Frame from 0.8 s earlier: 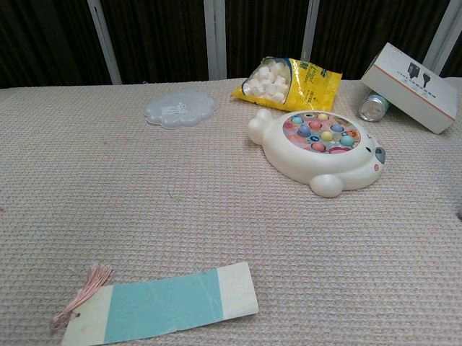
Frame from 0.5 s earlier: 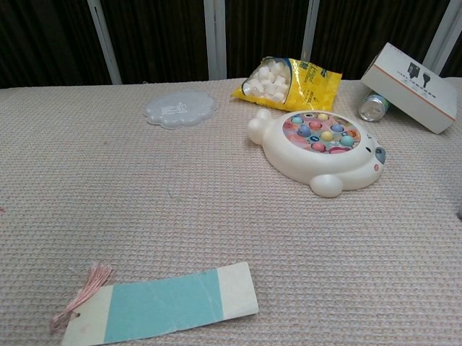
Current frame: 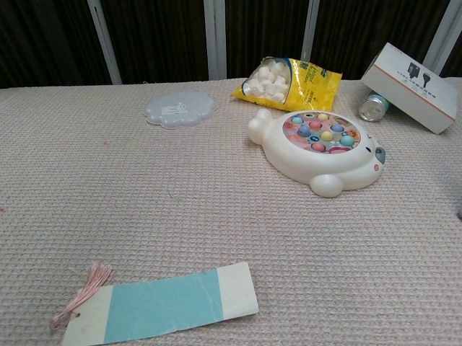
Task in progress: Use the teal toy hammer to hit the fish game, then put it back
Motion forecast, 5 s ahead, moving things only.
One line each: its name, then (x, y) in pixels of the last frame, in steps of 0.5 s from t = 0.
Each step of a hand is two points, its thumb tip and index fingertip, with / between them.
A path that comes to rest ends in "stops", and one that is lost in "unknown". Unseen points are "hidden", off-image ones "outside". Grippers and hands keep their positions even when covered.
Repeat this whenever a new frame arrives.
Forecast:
teal toy hammer: hidden hidden hidden hidden hidden hidden (450, 151) (404, 112) (370, 116) (367, 114) (359, 103)
right robot hand: outside outside outside outside outside outside outside (400, 119)/(390, 95) (370, 120)/(356, 100) (367, 119)/(354, 99) (359, 108)/(346, 88)

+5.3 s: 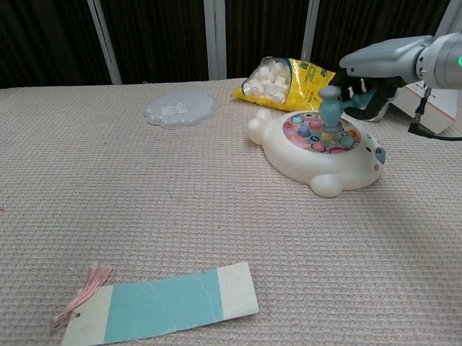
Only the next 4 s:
teal toy hammer: (345, 106) (342, 114) (354, 100) (407, 124) (433, 146) (440, 156) (445, 164) (453, 171) (453, 171)
right robot hand: (346, 111)/(333, 91) (343, 118)/(328, 99) (354, 105)/(340, 84) (406, 130)/(394, 109) (432, 152)/(420, 133) (440, 162)/(428, 142) (448, 169)/(436, 149) (457, 179)/(440, 157) (461, 181)/(433, 160)

